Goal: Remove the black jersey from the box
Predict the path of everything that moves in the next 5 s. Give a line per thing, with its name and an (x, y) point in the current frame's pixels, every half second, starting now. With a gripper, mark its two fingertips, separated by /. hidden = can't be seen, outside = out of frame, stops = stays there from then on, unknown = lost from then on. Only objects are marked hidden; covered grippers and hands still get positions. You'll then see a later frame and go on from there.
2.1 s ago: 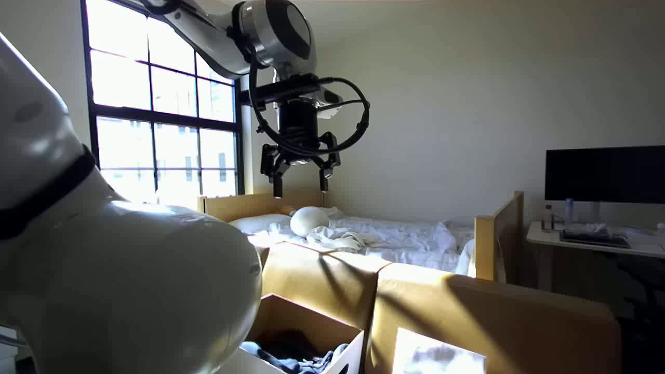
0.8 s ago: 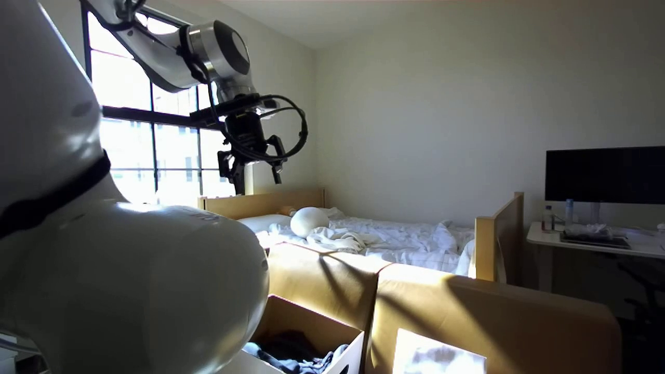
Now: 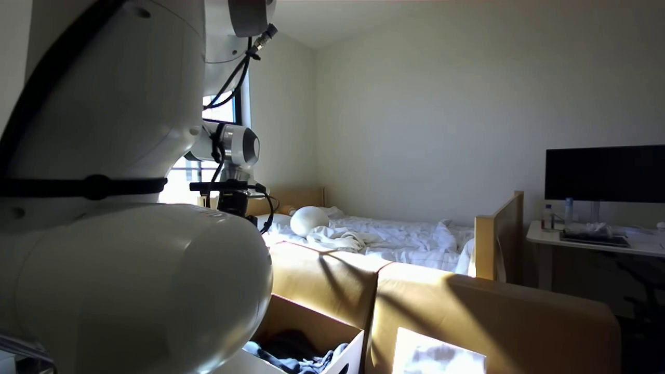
black jersey: (291, 359) (291, 359) (291, 359) (291, 359) (291, 359) (291, 359) (291, 359) (291, 359) (288, 358) (283, 343) (282, 319)
gripper: (241, 257)/(210, 256) (231, 269)/(201, 269) (237, 328)/(217, 324) (252, 358)/(238, 351) (253, 361)/(240, 355) (259, 340)/(244, 341) outside outside (221, 355)/(218, 353) (233, 287)/(231, 286) (253, 231)/(252, 231)

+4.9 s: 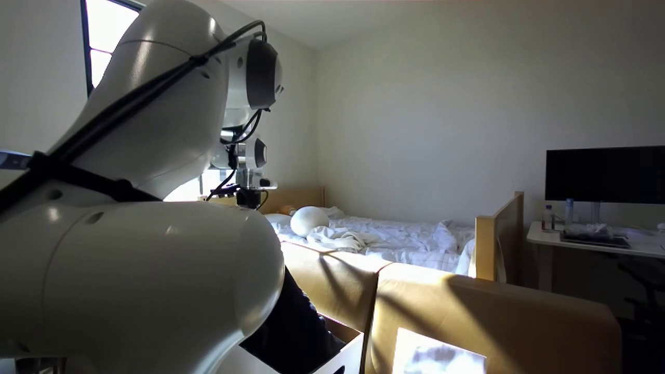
black jersey: (281, 327) (285, 297) (285, 279) (306, 239) (357, 199) (438, 155) (518, 112) (535, 100) (480, 124) (424, 148) (405, 177)
gripper: (249, 246)/(247, 246) (257, 190)/(256, 191) (256, 184)/(255, 185) (303, 149)/(302, 150) (343, 101)/(342, 102) (379, 36)/(379, 37) outside outside outside outside (376, 34)/(376, 36)

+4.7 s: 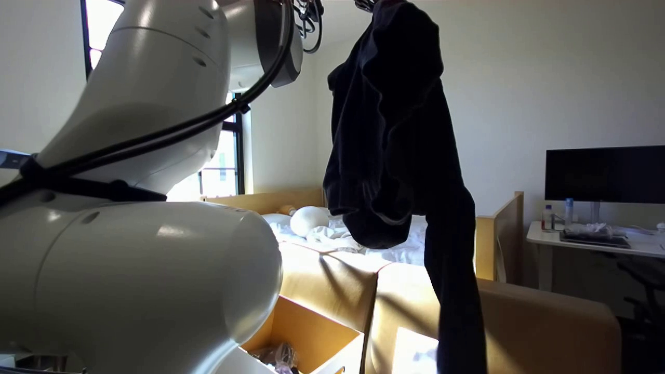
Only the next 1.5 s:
black jersey: (405, 156) (405, 187) (404, 218) (403, 247)
gripper: (387, 6)/(387, 8) (371, 50)/(372, 52) (371, 51)/(373, 54) (370, 38)/(377, 47)

